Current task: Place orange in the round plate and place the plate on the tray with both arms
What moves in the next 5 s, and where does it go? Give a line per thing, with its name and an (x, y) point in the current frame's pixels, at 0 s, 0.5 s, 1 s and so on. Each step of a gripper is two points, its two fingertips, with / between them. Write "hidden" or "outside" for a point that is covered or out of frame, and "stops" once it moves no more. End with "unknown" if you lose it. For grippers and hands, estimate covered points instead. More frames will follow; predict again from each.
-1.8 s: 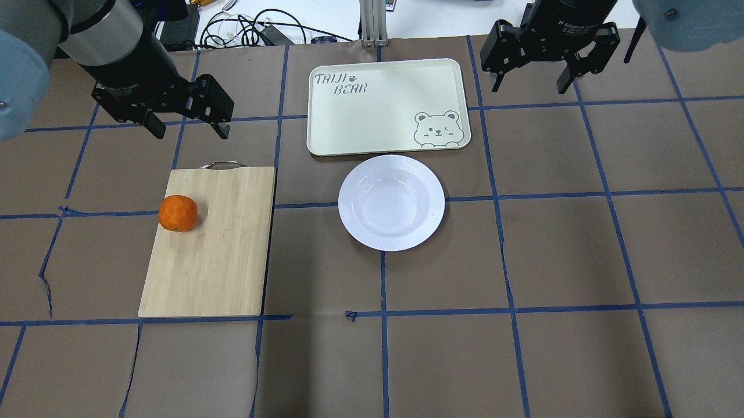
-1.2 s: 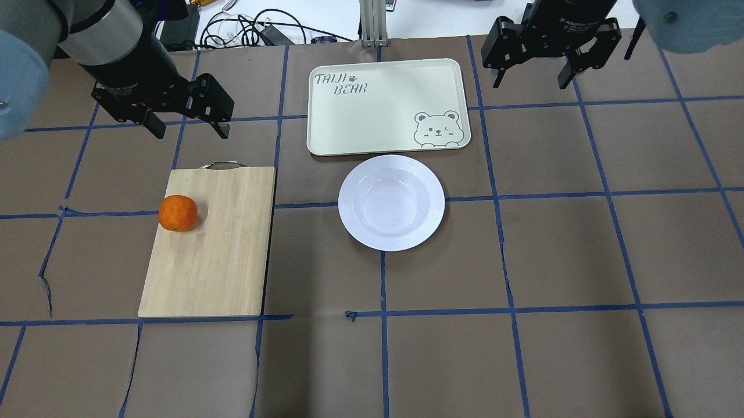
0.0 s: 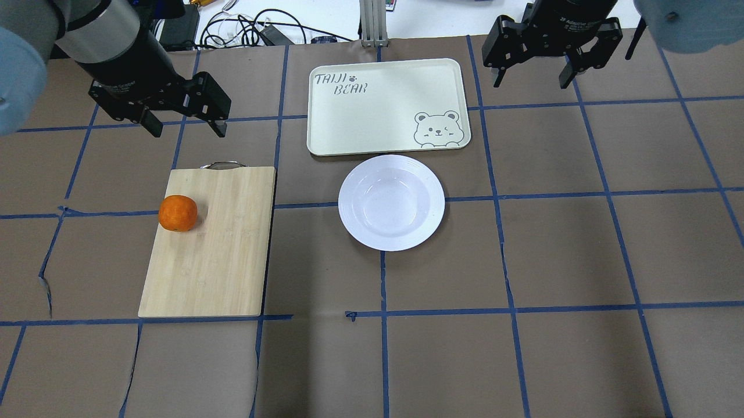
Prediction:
orange: (178, 214) (178, 214) (178, 214) (178, 214) (178, 214) (178, 214) (176, 215) (177, 213) (197, 186) (281, 176) (365, 174)
robot's left gripper: (162, 135)/(220, 135) (152, 151)/(208, 150) (150, 157)/(201, 156) (138, 174)/(184, 176) (154, 201)/(196, 201) (159, 208)/(199, 210) (158, 210)/(196, 213) (163, 209)/(193, 212) (182, 184)/(212, 184) (261, 174)/(292, 169) (348, 174)/(379, 165)

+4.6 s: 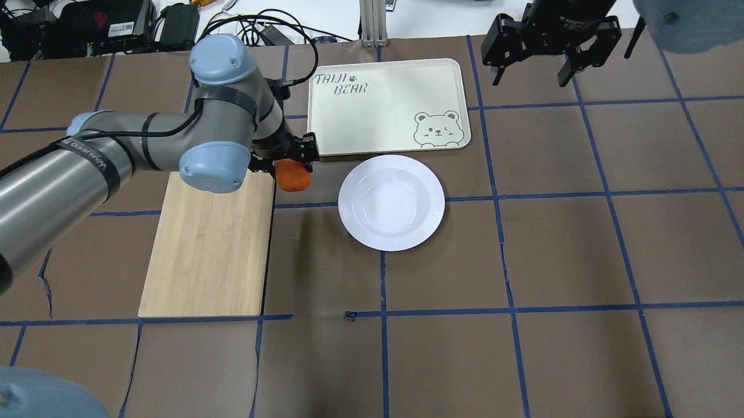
orange: (293, 174) (368, 177) (392, 200) stops
robot's left gripper: (273, 174)/(305, 168) (359, 176)/(389, 166) (376, 200)/(406, 192) (366, 204)/(405, 193) (320, 158)/(366, 146) (248, 120)/(303, 118) (219, 149)/(275, 149) (198, 154)/(255, 154) (189, 119)/(249, 119) (187, 114)/(247, 115) (192, 113)/(251, 113)
robot's right gripper: (496, 81)/(557, 82) (496, 80)/(557, 81) (496, 80)/(557, 81) (495, 79)/(556, 81) (494, 76)/(554, 80) (462, 76)/(511, 92) (449, 108)/(482, 131) (438, 155)/(463, 176) (433, 180)/(456, 199) (426, 188)/(450, 206) (413, 189)/(438, 207)

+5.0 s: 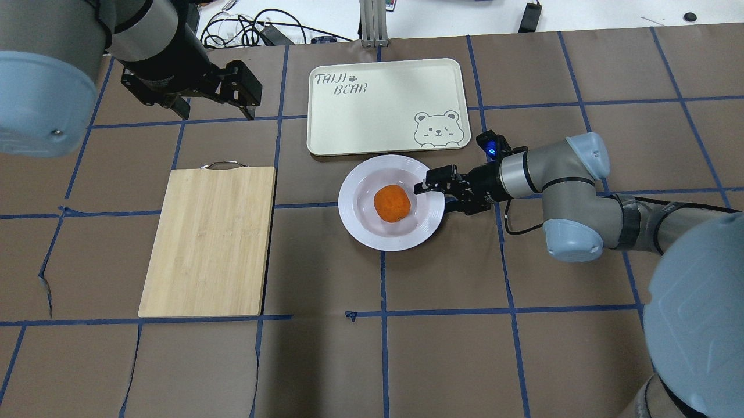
orange: (392, 203) (392, 203) (391, 203) (388, 191) (390, 170) (387, 144) (380, 112) (375, 93) stops
white round plate: (392, 202) (392, 202) (391, 202) (388, 191) (391, 170) (389, 143) (384, 111) (381, 91) stops
robot's right gripper: (414, 189)/(438, 207) (412, 193)/(435, 210) (413, 198)/(431, 211) (420, 203)/(423, 205) (424, 187)/(426, 189) (427, 139)/(430, 142) (417, 97)/(419, 99) (410, 98)/(412, 100) (411, 94)/(418, 101) (420, 74)/(442, 93) (458, 58)/(494, 75)

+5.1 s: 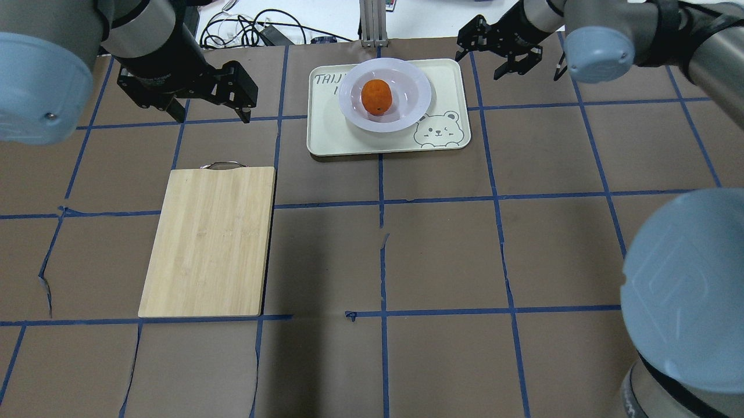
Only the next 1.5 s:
robot's right gripper: (468, 57)/(508, 72) (504, 67)/(562, 71) (521, 86)/(587, 84) (513, 92)/(580, 87)

